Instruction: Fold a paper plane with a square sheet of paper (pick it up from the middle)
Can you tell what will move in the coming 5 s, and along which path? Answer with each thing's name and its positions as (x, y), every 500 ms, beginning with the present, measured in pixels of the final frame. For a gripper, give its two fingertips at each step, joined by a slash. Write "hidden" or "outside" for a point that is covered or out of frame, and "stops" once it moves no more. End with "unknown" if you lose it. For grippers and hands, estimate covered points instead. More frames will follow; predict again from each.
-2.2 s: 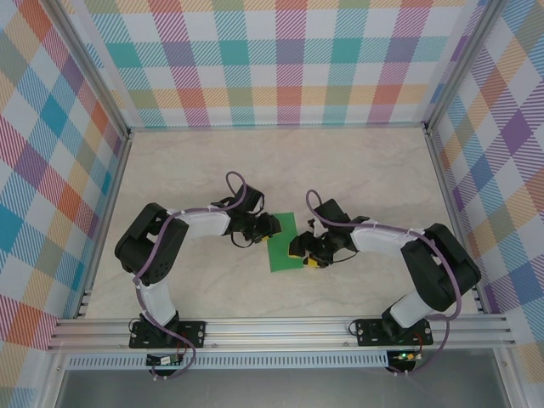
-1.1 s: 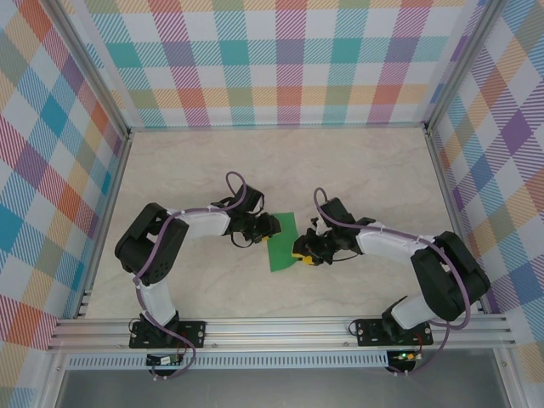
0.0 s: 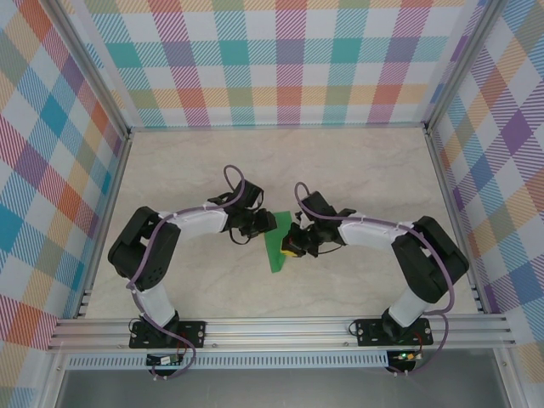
robot's left gripper: (267, 230)/(274, 227) (266, 231)/(272, 229) (266, 231)/(272, 229) (266, 231)/(272, 229) (266, 231)/(272, 229) (266, 231)/(272, 229) (266, 232)/(272, 229) (266, 232)/(272, 229) (266, 232)/(272, 229) (266, 232)/(272, 229) (252, 227)/(260, 224)
robot's right gripper: (282, 251)/(282, 251) (277, 249)/(277, 249) (274, 246)/(274, 246) (275, 247)/(275, 247) (274, 249)/(274, 249) (272, 248)/(272, 248) (273, 247)/(273, 247) (276, 247)/(276, 247) (274, 248)/(274, 248) stops

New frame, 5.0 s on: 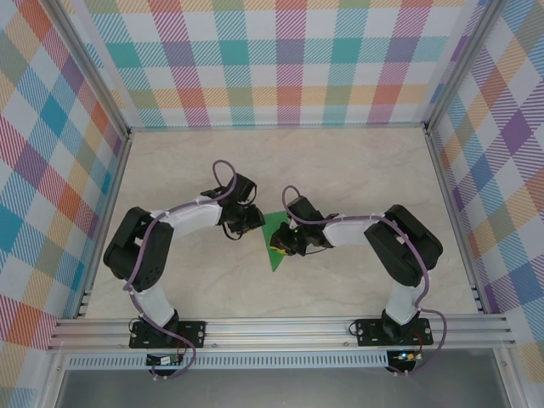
robot's left gripper: (253, 227)/(260, 224) (246, 227)/(254, 223) (253, 232)/(258, 230) (266, 235)/(267, 235) (269, 241)/(269, 241) (269, 244)/(269, 244) (267, 247)/(267, 247) stops
robot's right gripper: (272, 246)/(275, 248) (268, 243)/(275, 248) (271, 245)/(275, 248) (274, 248)/(274, 248) (274, 248)/(274, 248) (274, 248)/(274, 248) (274, 247)/(274, 247) (278, 242)/(278, 242) (286, 237)/(286, 237) (296, 226)/(296, 226) (275, 259)/(275, 259)

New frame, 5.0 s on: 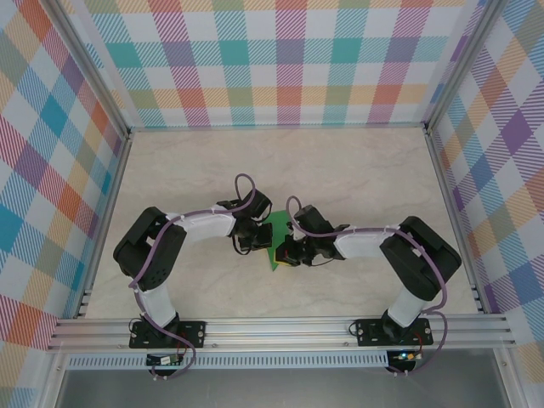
green folded paper: (277, 235) (277, 235) (277, 236) (277, 236) (276, 236) (273, 235) (270, 233) stops
robot's left gripper: (265, 248)/(265, 248) (265, 248)/(265, 248) (265, 248)/(265, 248) (265, 247)/(265, 247) (266, 246)/(266, 246) (249, 238)/(257, 237) (259, 255)/(259, 255) (262, 259)/(262, 259) (260, 259)/(260, 259) (258, 259)/(258, 259) (260, 240)/(265, 238)
robot's right gripper: (275, 259)/(275, 259) (272, 268)/(272, 268) (271, 269)/(271, 269) (275, 272)/(275, 272) (275, 257)/(275, 257) (274, 255)/(274, 255) (266, 250)/(266, 250) (265, 249)/(265, 249) (273, 239)/(273, 239) (288, 216)/(288, 216) (284, 226)/(293, 232)

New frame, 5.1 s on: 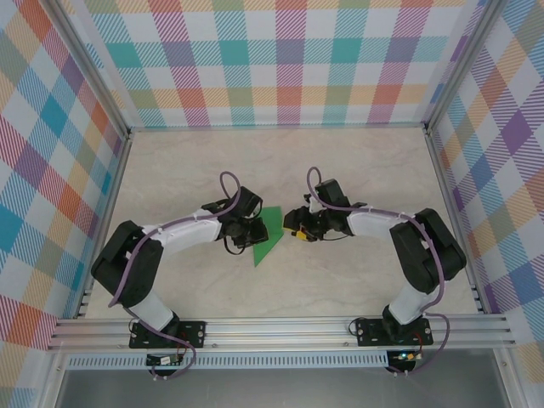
green folded paper: (267, 231) (267, 233) (267, 233) (267, 232) (268, 232) (270, 231) (274, 231) (278, 230) (283, 231) (288, 232) (292, 233)
robot's left gripper: (261, 239)/(264, 238) (256, 243)/(257, 242) (255, 244)/(255, 244) (255, 244)/(255, 244) (254, 245)/(254, 244) (248, 228)/(260, 226) (249, 211)/(271, 209) (247, 223)/(269, 225) (253, 219)/(274, 229) (258, 228)/(278, 241) (271, 238)/(286, 252)
robot's right gripper: (282, 227)/(292, 233) (275, 233)/(282, 238) (274, 232)/(280, 236) (275, 232)/(280, 235) (270, 234)/(274, 237) (276, 229)/(276, 229) (289, 216)/(289, 216) (284, 225)/(284, 225) (283, 223)/(283, 223) (293, 234)/(293, 234) (296, 233)/(296, 233)

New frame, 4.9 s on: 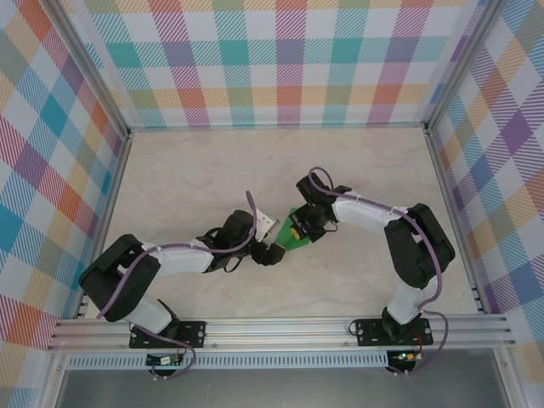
robot's left gripper: (268, 236)/(284, 250) (278, 239)/(288, 251) (283, 239)/(288, 245) (285, 241)/(287, 243) (286, 241)/(287, 242) (287, 241)/(288, 242) (287, 242)/(288, 242) (283, 242)/(292, 244) (277, 244)/(286, 244) (278, 248)/(283, 248) (284, 247)/(286, 247)
robot's right gripper: (295, 234)/(296, 234) (294, 231)/(295, 232) (291, 230)/(292, 232) (290, 226)/(295, 234) (294, 206)/(307, 222) (298, 219)/(311, 231) (295, 223)/(305, 232) stops

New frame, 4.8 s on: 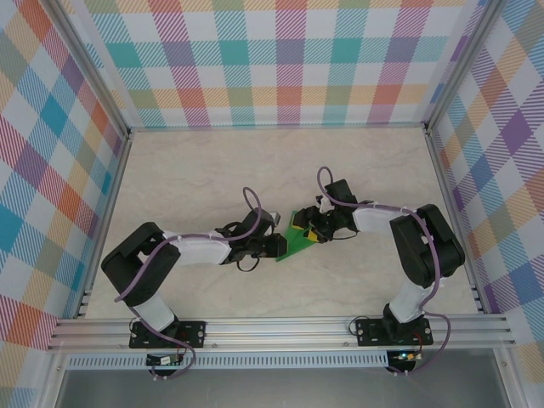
green folded paper: (298, 237) (296, 235) (293, 229) (290, 223) (289, 220) (294, 224) (299, 228) (303, 229) (309, 231) stops
robot's left gripper: (282, 247)/(285, 247) (283, 246)/(284, 246) (266, 219)/(268, 220) (266, 230)/(269, 231) (277, 234)/(281, 236) (285, 240)/(288, 242) (285, 242)/(287, 244) (290, 241)/(291, 243) (292, 236)/(294, 239) (288, 239)/(296, 246) (292, 241)/(294, 243)
robot's right gripper: (293, 225)/(304, 234) (293, 225)/(304, 234) (290, 203)/(302, 213) (293, 212)/(306, 222) (291, 215)/(304, 226) (298, 216)/(311, 228) (299, 202)/(311, 216) (299, 218)/(310, 230) (304, 223)/(307, 227) stops

